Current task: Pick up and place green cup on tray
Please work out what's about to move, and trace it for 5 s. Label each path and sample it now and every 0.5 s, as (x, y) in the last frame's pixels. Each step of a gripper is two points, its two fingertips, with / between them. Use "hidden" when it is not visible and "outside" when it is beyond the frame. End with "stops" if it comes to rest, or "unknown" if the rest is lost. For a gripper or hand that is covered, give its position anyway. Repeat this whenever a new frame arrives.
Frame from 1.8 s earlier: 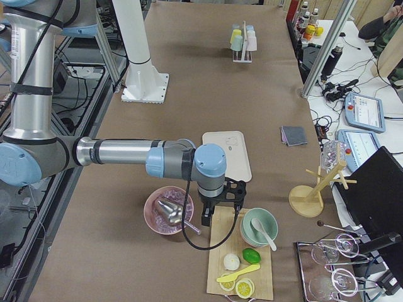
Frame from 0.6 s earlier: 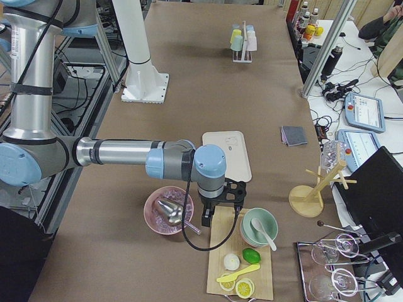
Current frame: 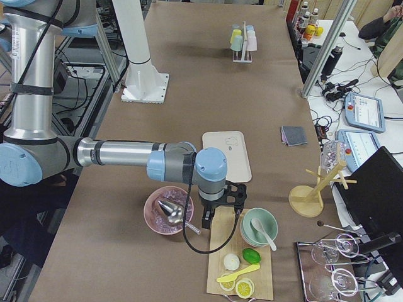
robot's left gripper: outside outside outside/(221, 0) (224, 3)/(219, 10) (223, 6)/(216, 15) (226, 13)/(216, 21) (226, 21)/(215, 28) (231, 28)/(218, 33) (238, 30)/(226, 32) (238, 35)/(227, 35) (237, 42)/(226, 39)
robot's right gripper: (214, 200)/(209, 224) (215, 200)/(210, 224) (220, 185)/(217, 209) (220, 171)/(219, 192) (222, 173)/(223, 193) (229, 175)/(233, 193) (228, 172)/(233, 190) (227, 173)/(231, 190) (227, 175)/(231, 190) (228, 177)/(230, 187) (230, 179)/(230, 181)

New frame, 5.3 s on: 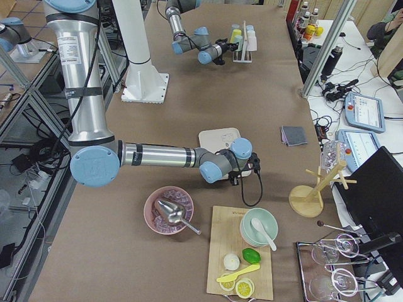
cream rectangular tray: (224, 154) (234, 143) (243, 132) (247, 119) (246, 106) (243, 96) (239, 94) (239, 91) (237, 89) (232, 89) (230, 90)
green cup: (237, 43) (237, 43) (237, 43) (237, 43) (237, 43) (237, 43) (237, 43) (237, 43) (237, 42) (237, 41) (236, 34)
robot's left gripper: (237, 44)/(226, 40) (237, 45)/(227, 41) (239, 45)/(230, 41) (240, 44)/(232, 39) (240, 42)/(232, 37) (240, 42)/(232, 37) (240, 43)/(231, 38) (240, 43)/(232, 38) (241, 43)/(234, 38) (242, 41)/(235, 37) (241, 34)/(235, 30)
robot's right gripper: (230, 178)/(231, 179) (237, 174)/(237, 174) (250, 158)/(250, 159) (252, 138)/(252, 139) (253, 123)/(253, 124) (245, 111)/(245, 112) (241, 109)/(241, 110) (242, 106)/(242, 106) (240, 104)/(240, 104) (235, 104)/(235, 105) (234, 106)/(234, 108)

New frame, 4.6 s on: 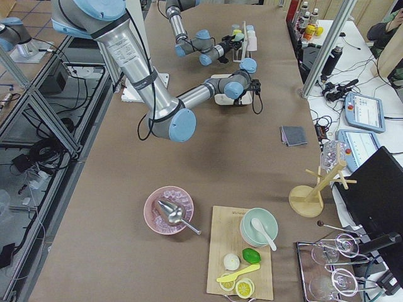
green cup: (237, 40) (236, 33) (235, 32) (233, 44) (231, 56) (235, 67) (241, 76) (240, 78) (240, 80) (238, 82) (235, 84)
robot's left gripper: (242, 40)/(235, 36) (241, 33)/(235, 29) (238, 27)/(230, 25) (227, 32)/(220, 37) (226, 50)/(222, 59) (229, 68)/(226, 76) (239, 76)/(236, 83) (243, 76)/(240, 84) (238, 82)/(237, 89) (235, 83)/(234, 90) (232, 85)/(231, 92)
robot's right gripper: (235, 105)/(235, 105) (234, 106)/(235, 109) (250, 98)/(251, 112) (262, 114)/(262, 130) (243, 163)/(246, 181) (225, 182)/(224, 202) stops

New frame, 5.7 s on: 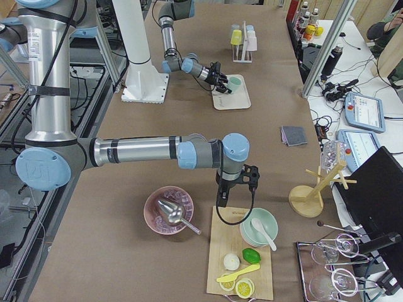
robot's left gripper: (231, 86)/(230, 93) (229, 86)/(228, 93) (228, 84)/(226, 94) (226, 80)/(224, 90) (226, 75)/(223, 84) (238, 62)/(232, 71) (255, 45)/(249, 54) (264, 21)/(258, 30) (253, 3)/(248, 9) outside/(235, 2) outside

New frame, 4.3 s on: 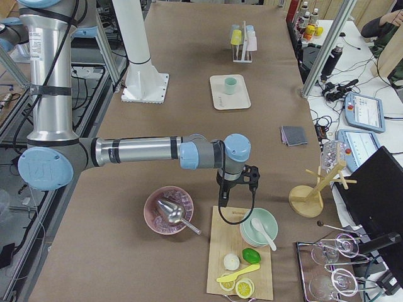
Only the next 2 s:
robot's left gripper: outside/(241, 3) outside/(228, 1) outside outside outside

